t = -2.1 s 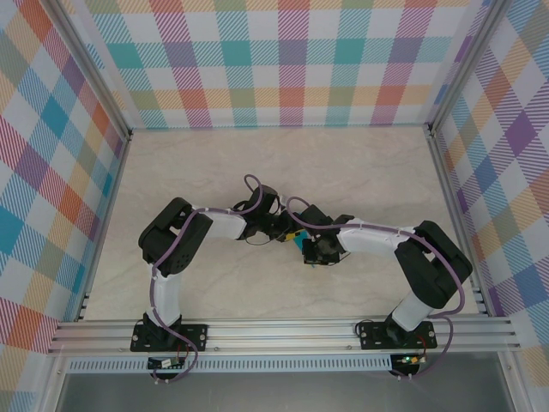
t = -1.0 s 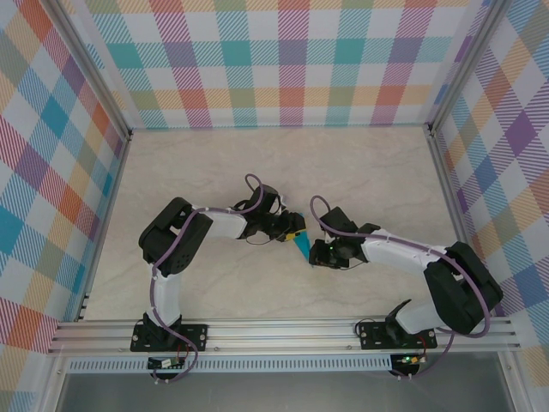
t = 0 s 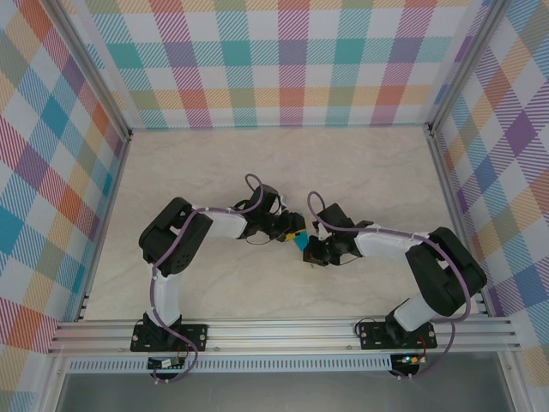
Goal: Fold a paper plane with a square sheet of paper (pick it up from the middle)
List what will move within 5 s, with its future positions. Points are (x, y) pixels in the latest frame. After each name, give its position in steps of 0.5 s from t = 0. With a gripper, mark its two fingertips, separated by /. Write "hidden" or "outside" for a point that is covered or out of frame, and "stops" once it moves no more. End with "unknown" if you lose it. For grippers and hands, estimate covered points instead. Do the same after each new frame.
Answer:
robot's right gripper: (304, 260)/(305, 260) (307, 262)/(308, 262) (308, 256)/(310, 256) (302, 248)/(304, 249) (304, 252)/(306, 253) (306, 251)/(308, 253) (307, 247)/(309, 248) (300, 249)/(302, 250) (303, 250)/(305, 251) (300, 248)/(300, 248) (303, 256)/(303, 256)

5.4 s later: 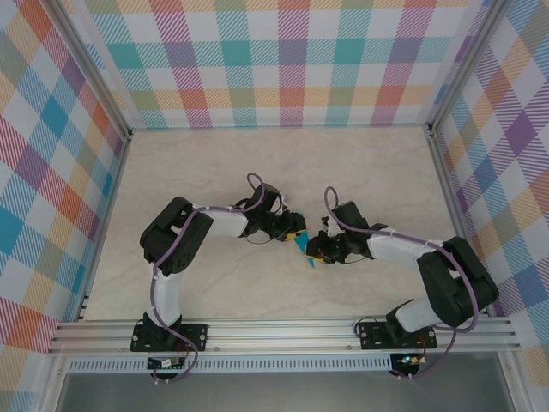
robot's right gripper: (306, 254)/(309, 256) (307, 257)/(313, 259) (308, 258)/(314, 260) (308, 258)/(315, 259) (307, 255)/(313, 257) (305, 244)/(307, 244) (298, 249)/(299, 249) (303, 252)/(303, 252) stops

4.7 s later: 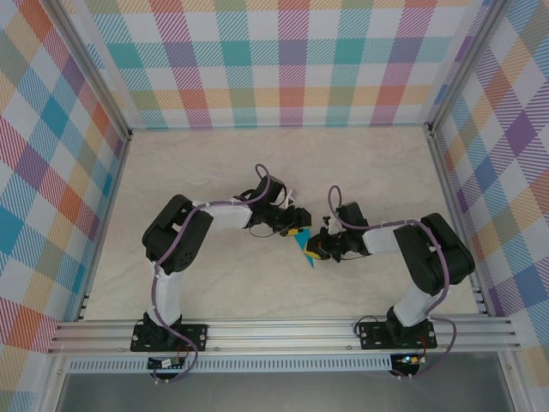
robot's left gripper: (302, 230)/(312, 226) (298, 229)/(307, 226) (300, 230)/(309, 227) (299, 230)/(307, 227) (296, 225)/(304, 222) (295, 222)/(303, 218) (292, 214)/(300, 211) (282, 202)/(290, 199) (298, 213)/(305, 211) (301, 234)/(308, 232) (302, 233)/(308, 231)

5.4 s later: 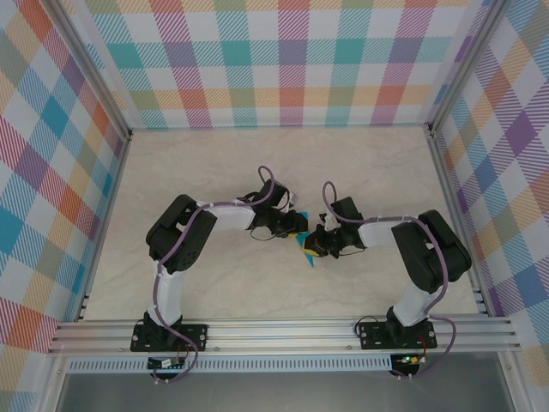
robot's right gripper: (303, 249)/(303, 250) (305, 256)/(306, 256) (304, 255)/(305, 255) (307, 263)/(308, 263) (312, 267)/(313, 268) (303, 249)/(305, 250) stops

